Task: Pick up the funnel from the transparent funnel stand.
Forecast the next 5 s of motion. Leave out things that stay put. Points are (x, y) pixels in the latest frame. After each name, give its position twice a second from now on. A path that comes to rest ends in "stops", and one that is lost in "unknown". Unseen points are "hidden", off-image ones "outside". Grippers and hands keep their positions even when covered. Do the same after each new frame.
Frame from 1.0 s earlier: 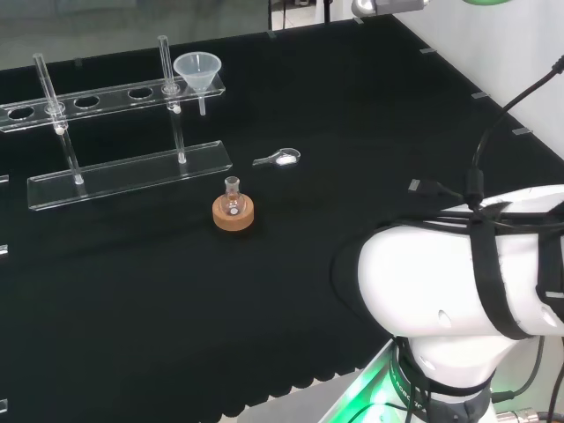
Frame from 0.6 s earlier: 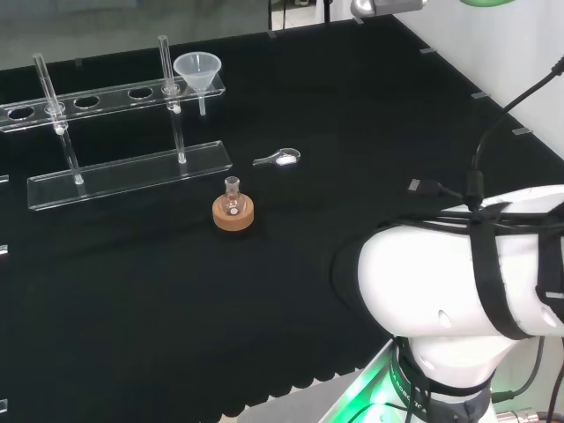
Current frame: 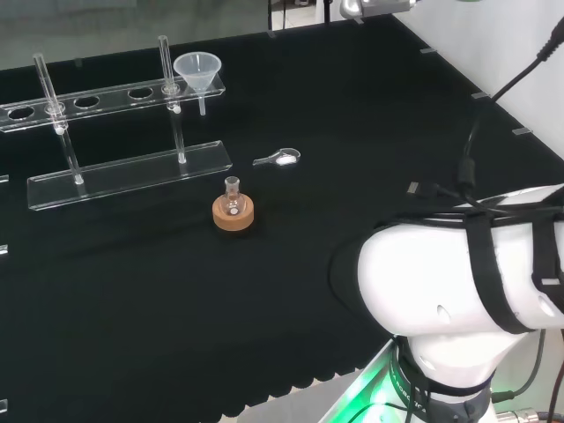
robot's hand: outside outside outside outside outside (201, 30) (186, 49) (187, 52) (186, 59) (188, 66) (185, 68)

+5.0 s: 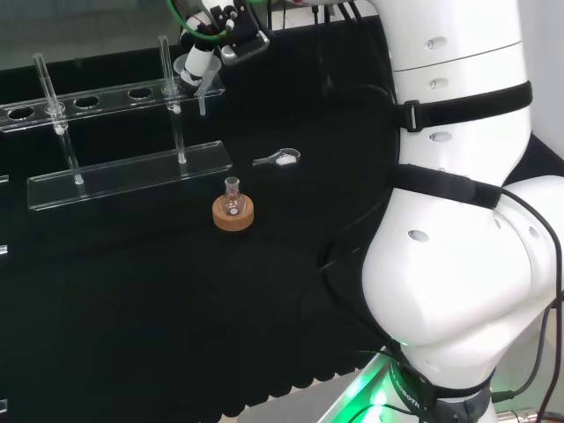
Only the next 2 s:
translucent plastic funnel: (198, 75) (198, 74) (198, 73) (196, 64) (192, 37)
robot's hand: (185, 68) (189, 69) (200, 73) (202, 68) (197, 36)

